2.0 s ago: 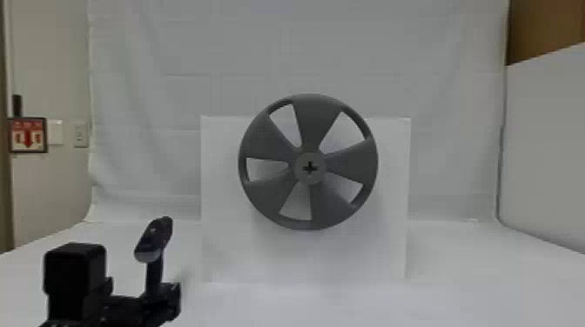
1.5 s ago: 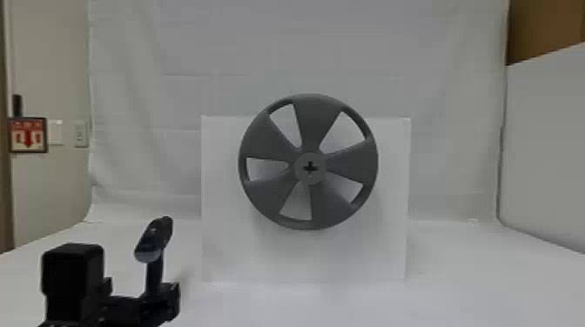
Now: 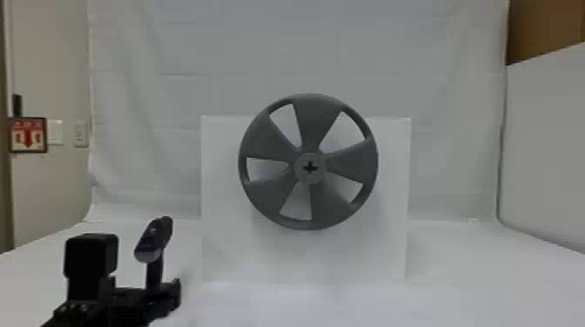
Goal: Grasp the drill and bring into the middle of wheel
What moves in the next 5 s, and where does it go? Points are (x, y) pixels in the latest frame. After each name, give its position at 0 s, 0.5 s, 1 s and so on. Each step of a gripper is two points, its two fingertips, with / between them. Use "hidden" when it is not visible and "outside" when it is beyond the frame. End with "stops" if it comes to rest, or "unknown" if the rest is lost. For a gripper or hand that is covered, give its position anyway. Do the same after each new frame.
robot's left gripper: (120, 279)/(178, 281) (129, 273)/(184, 275) (134, 275)/(188, 275) (137, 265)/(190, 265) (138, 263)/(190, 264) (137, 263)/(188, 263) (135, 265)/(185, 265) (134, 266)/(183, 266) (150, 267)/(171, 266) (153, 269)/(165, 269) (151, 267)/(164, 267)

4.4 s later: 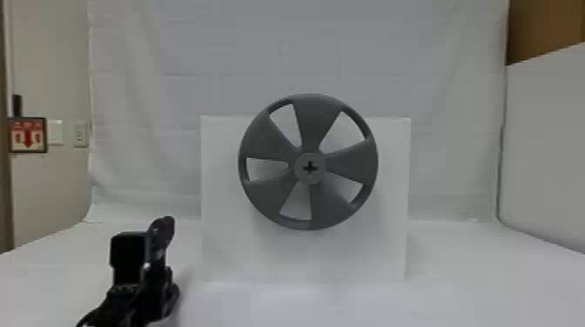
dark blue cordless drill: (158, 267) (155, 262) (154, 254) (165, 233) (189, 216) (217, 214) (247, 213) (278, 218) (289, 225) stops
robot's left gripper: (154, 270)/(167, 269) (153, 268)/(166, 268) (148, 259)/(162, 259) (160, 235)/(175, 236) (188, 219)/(204, 222) (218, 217)/(233, 221) (247, 213)/(263, 217) (280, 221)/(295, 226) (290, 228)/(304, 231) stops

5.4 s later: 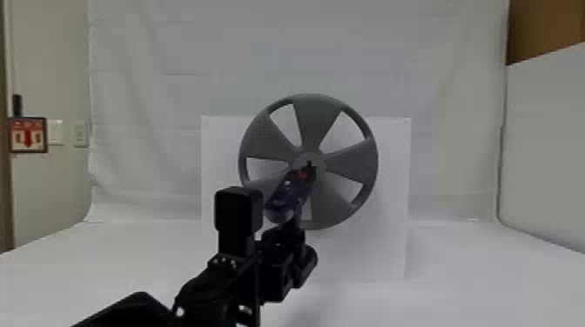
dark blue cordless drill: (291, 226) (290, 225) (290, 225) (289, 224) (290, 225) (276, 230) (252, 237) (227, 243) (221, 254) (218, 263) (216, 270)
robot's left gripper: (290, 228)/(303, 231) (289, 228)/(302, 231) (288, 227)/(302, 230) (288, 227)/(302, 229) (289, 227)/(302, 229) (292, 229)/(306, 232) (266, 233)/(280, 236) (221, 246)/(235, 247) (220, 257)/(233, 258) (217, 267)/(230, 267) (213, 272)/(226, 273)

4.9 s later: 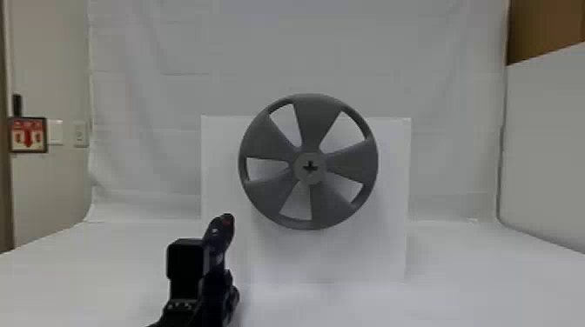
robot's left gripper: (214, 271)/(227, 271) (212, 275)/(224, 276) (201, 277)/(230, 278) (190, 280)/(237, 281) (189, 273)/(239, 280) (174, 266)/(219, 278) (135, 260)/(180, 275) (72, 250)/(133, 257) (64, 253)/(129, 256) stops

